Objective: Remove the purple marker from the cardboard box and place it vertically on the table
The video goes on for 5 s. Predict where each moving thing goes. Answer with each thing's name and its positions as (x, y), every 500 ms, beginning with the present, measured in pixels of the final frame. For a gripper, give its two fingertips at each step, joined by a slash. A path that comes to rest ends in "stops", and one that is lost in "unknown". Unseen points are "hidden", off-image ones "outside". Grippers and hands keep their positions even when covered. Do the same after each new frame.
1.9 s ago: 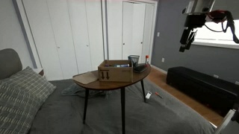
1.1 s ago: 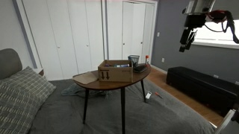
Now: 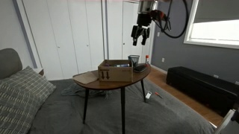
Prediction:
gripper: (143, 45)/(135, 46) (125, 50)/(116, 50) (122, 51)/(113, 51) (122, 53)/(113, 53) (116, 61)/(107, 61) (112, 64)/(105, 64) (112, 64)/(108, 65) (114, 65)/(110, 65) (112, 65)/(107, 66) (110, 67)/(107, 67) (109, 62)/(106, 62)

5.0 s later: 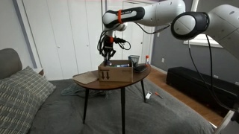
purple marker: (108, 62) (107, 52) (107, 47) (105, 46) (106, 51) (108, 52) (107, 51) (103, 52) (102, 57) (101, 59) (100, 61)
gripper: (109, 62)/(106, 62) (107, 51)/(105, 51) (107, 45)/(105, 45) (104, 44)/(102, 45) (103, 47)/(101, 48) (107, 49)/(104, 50) (107, 49)/(104, 50) (101, 46)/(98, 47) (100, 52)/(98, 53) (99, 56)/(97, 57) (99, 59)/(96, 60)

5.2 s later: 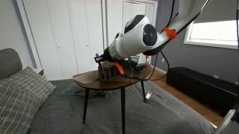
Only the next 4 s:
purple marker: (100, 63) (101, 68) (102, 72) (102, 76) stops
gripper: (99, 60)/(96, 61) (100, 65)/(98, 66) (101, 68)/(99, 69) (102, 73)/(99, 74) (103, 74)/(99, 75) (107, 73)/(97, 77) (107, 71)/(95, 74) (110, 63)/(98, 66) (120, 46)/(107, 47)

